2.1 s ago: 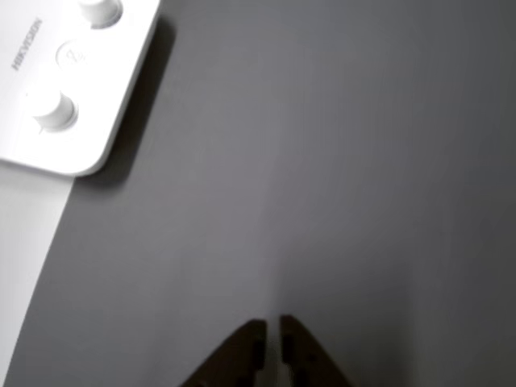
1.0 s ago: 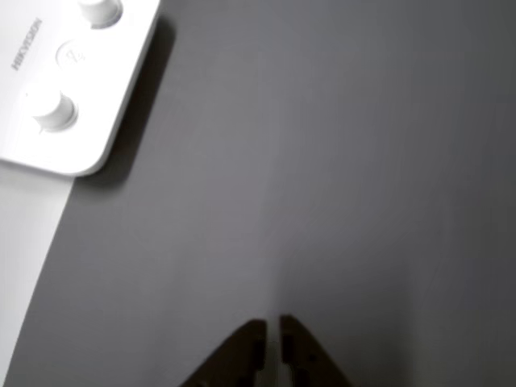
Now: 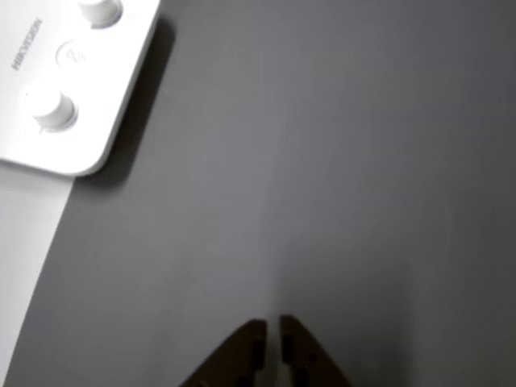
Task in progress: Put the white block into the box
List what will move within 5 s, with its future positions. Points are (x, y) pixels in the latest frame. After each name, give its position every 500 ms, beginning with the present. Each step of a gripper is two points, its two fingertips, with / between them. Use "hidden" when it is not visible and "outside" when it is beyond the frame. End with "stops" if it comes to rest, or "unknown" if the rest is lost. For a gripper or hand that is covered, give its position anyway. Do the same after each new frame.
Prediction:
white block: hidden hidden hidden hidden (505, 15) (444, 111) (383, 190) (324, 247) (290, 313) (271, 262) (264, 246)

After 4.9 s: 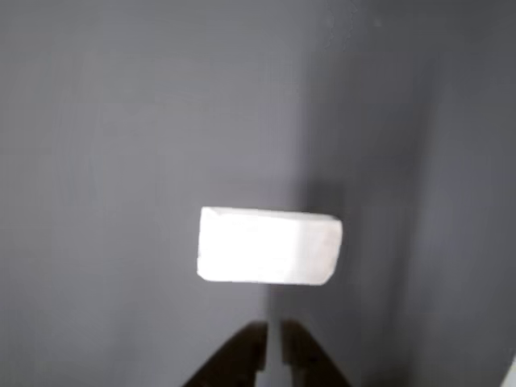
white block: (268, 246) (231, 247) (240, 248) (221, 246) (197, 243) (173, 243) (161, 282) (160, 297) (160, 299) (218, 300) (228, 303)
black gripper: (263, 323)/(285, 321) (263, 323)/(285, 318) (258, 321)/(285, 316) (194, 325)/(284, 316) (121, 329)/(284, 316) (54, 333)/(284, 315) (68, 329)/(284, 315) (71, 327)/(284, 315) (77, 324)/(284, 315) (159, 314)/(284, 315) (173, 312)/(284, 315)

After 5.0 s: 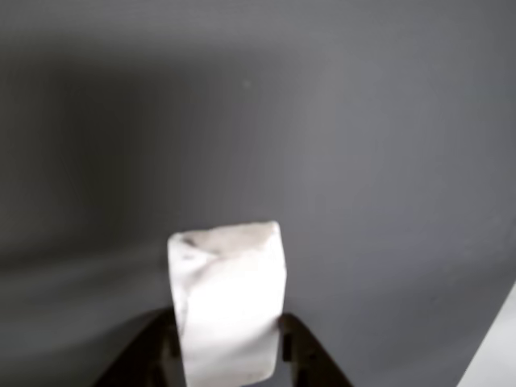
white block: (227, 303) (239, 306) (242, 305) (242, 305) (243, 305) (243, 305) (244, 305) (244, 305) (244, 305) (244, 305) (245, 299)
black gripper: (173, 312)/(284, 315) (186, 312)/(287, 317) (190, 312)/(288, 317) (191, 312)/(288, 317) (191, 312)/(288, 317) (192, 313)/(288, 316) (192, 313)/(289, 316) (192, 313)/(289, 316) (193, 313)/(289, 316) (193, 313)/(289, 316) (185, 313)/(288, 316)

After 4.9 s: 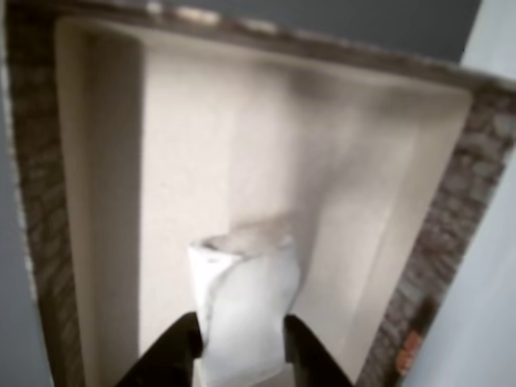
white block: (244, 305) (246, 277) (273, 285) (300, 293) (400, 342) (497, 385) hidden hidden hidden hidden hidden
black gripper: (193, 313)/(289, 316) (156, 315)/(284, 315) (154, 315)/(284, 316) (152, 315)/(285, 316) (215, 319)/(286, 317) (263, 322)/(286, 318) stops

